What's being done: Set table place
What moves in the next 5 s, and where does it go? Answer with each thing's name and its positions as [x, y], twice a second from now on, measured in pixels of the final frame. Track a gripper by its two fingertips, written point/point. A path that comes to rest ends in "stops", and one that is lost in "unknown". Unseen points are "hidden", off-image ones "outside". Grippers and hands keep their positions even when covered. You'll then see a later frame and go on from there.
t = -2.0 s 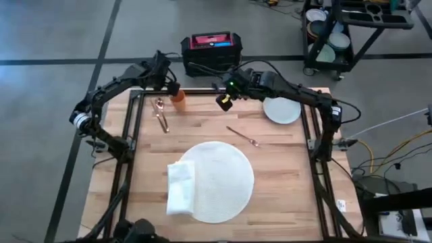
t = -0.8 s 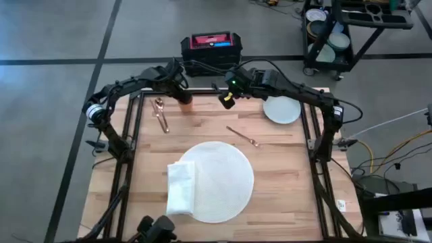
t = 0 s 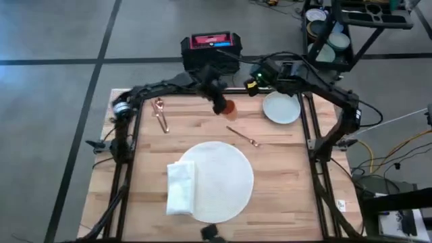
left gripper: [222, 107]/[226, 104] [220, 105]/[225, 103] [219, 103]/[223, 101] [218, 103]/[225, 101] [205, 104]/[213, 103] [184, 107]/[193, 106] [164, 110]/[173, 109] [155, 112]/[165, 111] [156, 113]/[165, 113] [155, 112]/[164, 111] [155, 108]/[163, 106]

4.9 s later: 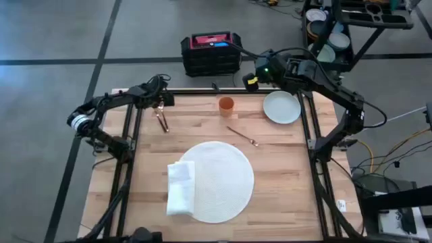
copper spoon: [163, 114] [163, 114] [163, 114] [163, 114] [163, 114] [163, 114] [165, 114] [168, 113] [171, 120] [174, 139] [175, 173]
left gripper: [155, 108]/[163, 106] [155, 107]/[163, 106] [155, 108]/[164, 106] [156, 108]/[164, 106] [157, 108]/[164, 107] [160, 108]/[163, 107] [161, 108]/[165, 107] [164, 107]/[167, 106] [168, 112]/[171, 112] [172, 129]/[175, 129] [175, 163]/[178, 163]

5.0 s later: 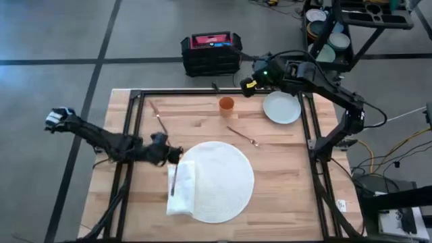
copper spoon: [175, 173] [178, 186] [181, 195] [184, 199] [182, 196] [178, 192] [178, 189] [178, 189] [177, 189] [175, 188] [173, 187]
left gripper: [175, 163]/[178, 163] [177, 174]/[181, 174] [180, 184]/[183, 184] [182, 187]/[185, 187] [180, 184]/[183, 184] [176, 181]/[180, 181] [176, 180]/[180, 180] [176, 180]/[180, 180] [175, 180]/[179, 180] [173, 180]/[177, 180] [171, 180]/[176, 180]

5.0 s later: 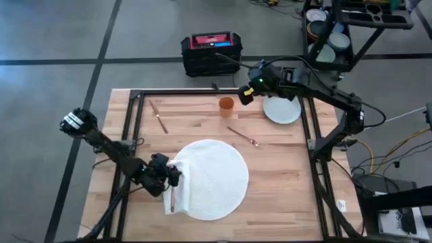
left gripper: [171, 180]/[176, 180] [171, 179]/[177, 179] [170, 177]/[177, 178] [170, 174]/[178, 175] [171, 167]/[180, 168] [164, 139]/[172, 137] [159, 124]/[166, 122] [166, 120]/[175, 118] [177, 117]/[189, 113] stops
right gripper: [248, 95]/[254, 88] [248, 95]/[254, 88] [248, 95]/[254, 88] [248, 95]/[254, 88] [248, 95]/[254, 88] [248, 95]/[254, 89] [253, 101]/[259, 96] [254, 121]/[261, 116] [242, 143]/[248, 137] [241, 143]/[248, 137] [245, 140]/[252, 134]

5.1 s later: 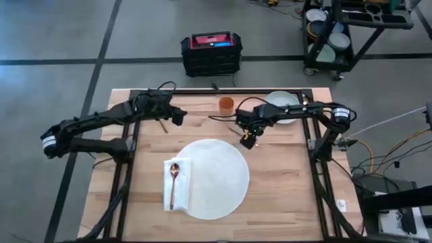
copper fork: [244, 137] [244, 137] [244, 137] [244, 137] [245, 137] [248, 139] [250, 140] [262, 144] [266, 160] [267, 174] [258, 181]
right gripper: [246, 140]/[252, 134] [247, 141]/[253, 135] [247, 142]/[252, 136] [246, 141]/[251, 136] [247, 140]/[249, 138] [249, 142]/[251, 139] [252, 143]/[254, 140] [264, 146]/[265, 143] [269, 160]/[268, 157] [271, 172]/[268, 169] [262, 177]/[259, 175]

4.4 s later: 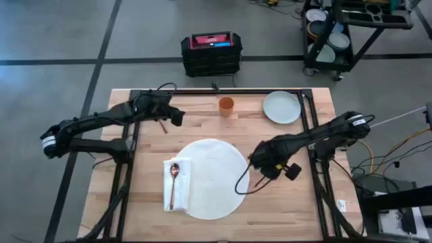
copper fork: [269, 172] [260, 179] [252, 186] [246, 189] [246, 186] [246, 182] [246, 180] [246, 178] [246, 174] [240, 171] [243, 170]
right gripper: [273, 171]/[270, 168] [264, 176]/[261, 174] [255, 181]/[251, 180] [249, 183]/[245, 182] [248, 180]/[245, 180] [248, 177]/[245, 177] [248, 174]/[245, 174] [248, 172]/[245, 172] [248, 169]/[245, 169] [244, 166]/[240, 165] [246, 165]/[242, 165]

